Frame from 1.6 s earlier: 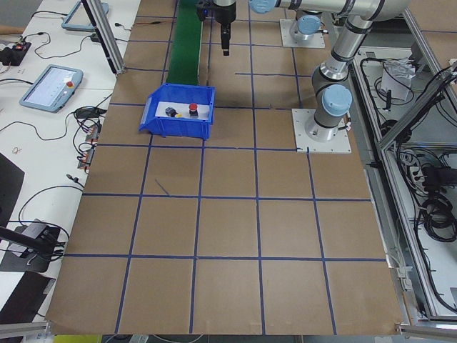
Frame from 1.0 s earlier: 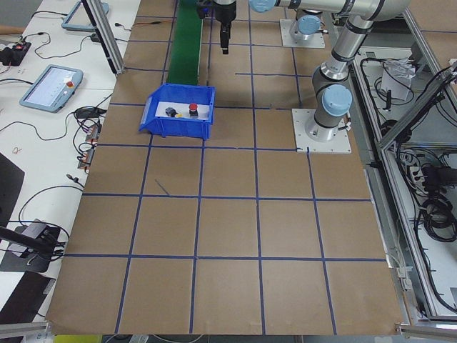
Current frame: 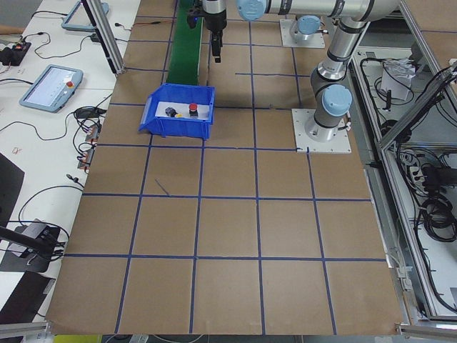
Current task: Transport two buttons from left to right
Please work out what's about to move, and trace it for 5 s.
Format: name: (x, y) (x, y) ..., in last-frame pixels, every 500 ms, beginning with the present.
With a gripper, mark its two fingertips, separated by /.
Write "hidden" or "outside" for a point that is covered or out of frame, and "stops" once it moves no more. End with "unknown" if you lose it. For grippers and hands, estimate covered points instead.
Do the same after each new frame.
red push button: (193, 110) (193, 110) (193, 110) (193, 110) (193, 110) (193, 110) (193, 110) (192, 109) (190, 109) (189, 106) (185, 94)
robot's left gripper: (218, 63)/(219, 49) (214, 66)/(215, 52) (195, 76)/(198, 63) (191, 94)/(193, 80) (190, 105)/(191, 91) (192, 112)/(193, 97) (194, 115)/(195, 102) (195, 116)/(195, 104) (193, 112)/(193, 106) (191, 101)/(191, 95) (190, 81)/(190, 75)

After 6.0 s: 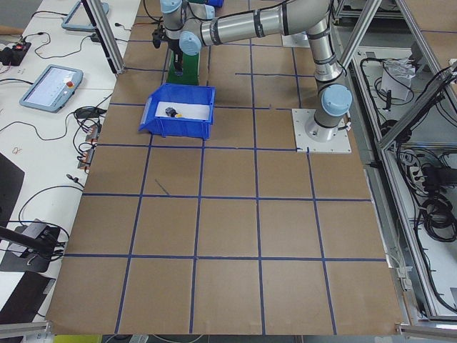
robot's left gripper: (180, 71)/(180, 65) (181, 74)/(181, 69) (181, 76)/(181, 71) (181, 76)/(181, 69) (183, 66)/(184, 52) (179, 79)/(181, 64) (171, 94)/(177, 80) (170, 103)/(178, 89) (170, 109)/(180, 95) (173, 112)/(183, 99) (170, 111)/(180, 100)

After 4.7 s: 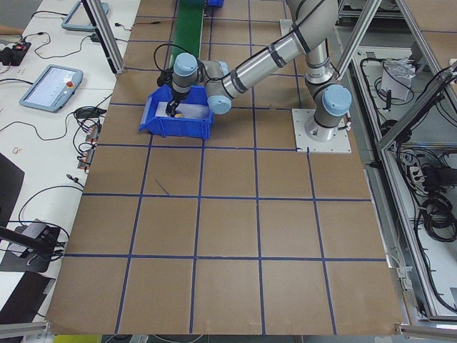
yellow push button: (173, 113) (172, 113) (172, 113) (171, 113) (173, 112) (175, 111) (176, 110) (179, 94) (181, 77) (183, 67) (181, 65)
robot's left gripper: (172, 113)/(182, 100) (170, 112)/(180, 100) (165, 112)/(175, 101) (167, 119)/(177, 107) (169, 120)/(179, 110) (170, 118)/(176, 112) (175, 113)/(179, 107) (179, 102)/(182, 95) (178, 82)/(181, 75) (185, 65)/(186, 58) (179, 70)/(180, 64)
robot's right gripper: outside outside outside (206, 2)/outside (202, 8)/outside (194, 19)/(193, 9) (193, 27)/(192, 17) (191, 34)/(190, 24) (190, 41)/(190, 31) (188, 45)/(188, 34) (186, 45)/(186, 35)

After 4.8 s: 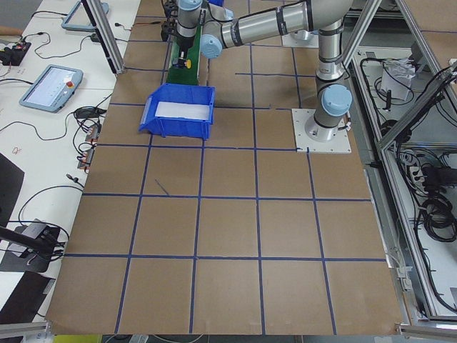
yellow push button: (182, 64) (180, 68) (179, 71) (182, 72) (183, 73) stops
robot's left gripper: (181, 67)/(182, 61) (177, 74)/(178, 68) (180, 75)/(180, 69) (182, 77)/(182, 71) (182, 79)/(182, 73) (182, 79)/(182, 73) (182, 79)/(182, 73) (182, 81)/(182, 75) (182, 82)/(183, 70) (192, 68)/(193, 54) (217, 61)/(217, 49)
robot's right gripper: (186, 45)/(186, 34) (185, 45)/(185, 34) (183, 44)/(184, 36) (182, 41)/(183, 36) (183, 22)/(183, 17) outside outside outside outside outside outside

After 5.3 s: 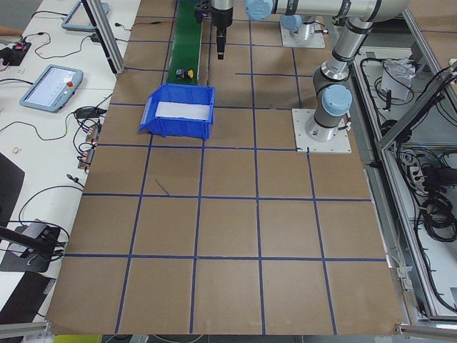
yellow push button: (185, 74) (185, 72) (185, 70) (185, 69) (186, 68) (186, 65) (186, 63) (186, 61) (186, 60) stops
robot's right gripper: outside outside outside (203, 5)/outside (204, 6)/outside (204, 7)/outside (206, 9)/outside (210, 12)/(214, 3) (211, 15)/(215, 4) (208, 14)/(213, 4) (205, 13)/(209, 3)

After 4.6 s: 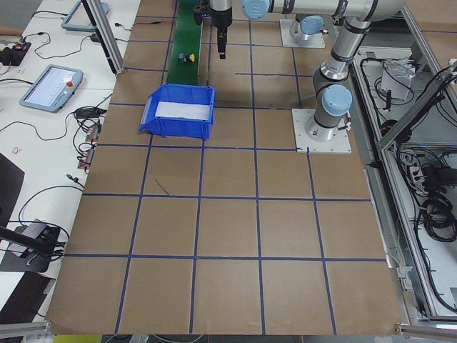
yellow push button: (186, 58) (187, 56) (187, 54) (187, 52) (187, 51) (188, 49) (188, 46) (187, 44) (187, 38) (186, 27) hidden
robot's right gripper: (208, 14)/(212, 4) (205, 13)/(209, 4) (200, 13)/(204, 4) (190, 22)/(194, 13) (181, 33)/(187, 24) (182, 41)/(187, 32) (187, 49)/(189, 40) (189, 50)/(190, 41) (186, 42)/(187, 38) (188, 17)/(188, 12) outside

